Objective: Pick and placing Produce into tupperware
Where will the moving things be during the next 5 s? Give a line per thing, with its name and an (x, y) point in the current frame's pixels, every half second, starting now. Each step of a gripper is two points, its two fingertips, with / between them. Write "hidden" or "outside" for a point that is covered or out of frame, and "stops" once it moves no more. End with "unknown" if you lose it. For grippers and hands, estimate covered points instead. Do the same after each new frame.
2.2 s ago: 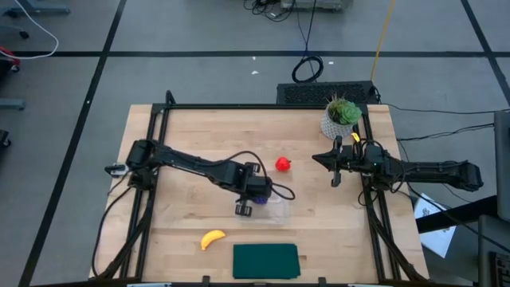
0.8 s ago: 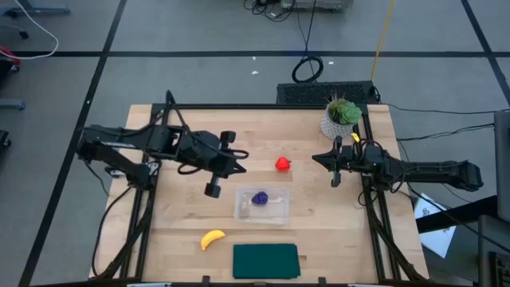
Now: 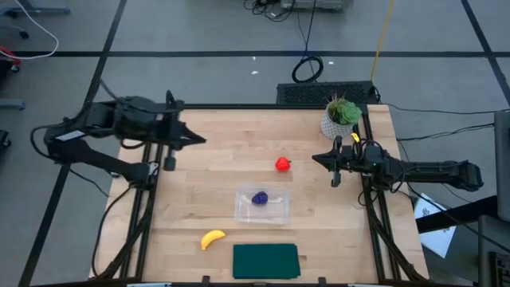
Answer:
robot's left gripper: (206, 141)/(206, 141) (196, 144)/(196, 144) (200, 147)/(200, 147) (190, 146)/(190, 146) (196, 148)/(196, 148) (203, 153)/(203, 153) (206, 154)/(206, 154) (205, 150)/(205, 150) (206, 149)/(206, 149) (209, 155)/(209, 155) (209, 155)/(209, 155)

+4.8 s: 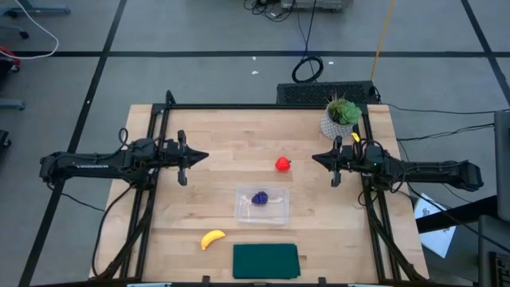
robot's right gripper: (312, 158)/(312, 158) (312, 158)/(312, 158) (312, 159)/(312, 159) (314, 153)/(314, 153) (313, 151)/(313, 151) (308, 149)/(308, 149) (304, 146)/(304, 146) (300, 139)/(300, 139) (292, 137)/(292, 137) (285, 131)/(285, 131) (279, 120)/(279, 120)

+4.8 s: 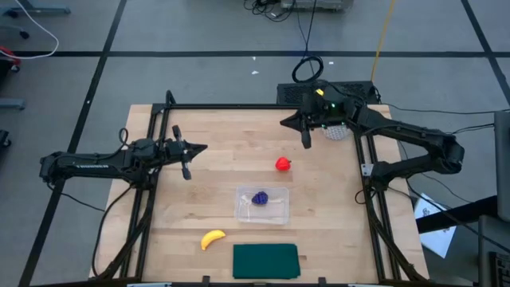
robot's right gripper: (281, 122)/(281, 122) (273, 120)/(273, 120) (270, 125)/(270, 125) (279, 129)/(279, 129) (283, 142)/(283, 142) (277, 147)/(277, 147) (281, 150)/(281, 150) (280, 151)/(280, 151) (281, 154)/(279, 148) (282, 157)/(278, 145) (282, 160)/(278, 148)

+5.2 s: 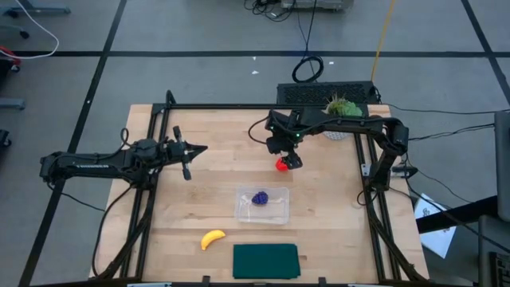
robot's right gripper: (281, 161)/(276, 148) (281, 163)/(276, 148) (283, 167)/(279, 153) (283, 170)/(279, 156) (283, 171)/(279, 157) (282, 172)/(278, 158) (282, 172)/(278, 158) (283, 171)/(280, 160) (282, 169)/(278, 157) (282, 167)/(278, 155) (279, 164)/(275, 152)

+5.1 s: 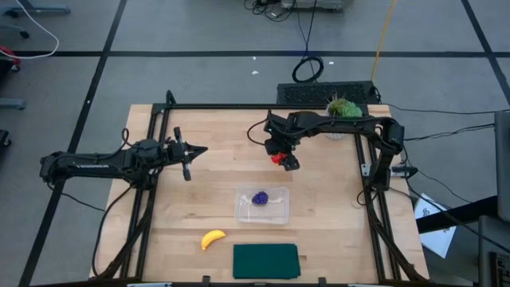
red toy strawberry: (278, 157) (279, 153) (280, 157) (279, 162) (278, 167) (278, 173) (278, 180) (277, 185) (275, 190) stops
robot's right gripper: (278, 163)/(274, 151) (280, 159)/(275, 146) (281, 162)/(277, 149) (278, 166)/(273, 153) (280, 171)/(275, 157) (280, 180)/(275, 167) (280, 187)/(275, 173) (278, 191)/(274, 177) (277, 197)/(272, 182) stops

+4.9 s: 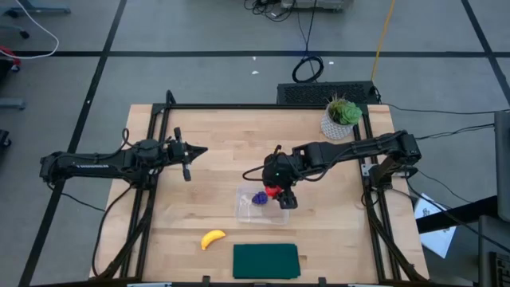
red toy strawberry: (273, 190) (273, 191) (273, 192) (273, 194) (273, 195) (272, 196) (272, 200) (271, 203) stops
robot's right gripper: (273, 197)/(271, 182) (273, 198)/(272, 183) (272, 199)/(271, 184) (272, 201)/(272, 187) (272, 202)/(272, 188) (272, 204)/(272, 190) (271, 206)/(269, 193) (271, 210)/(269, 196) stops

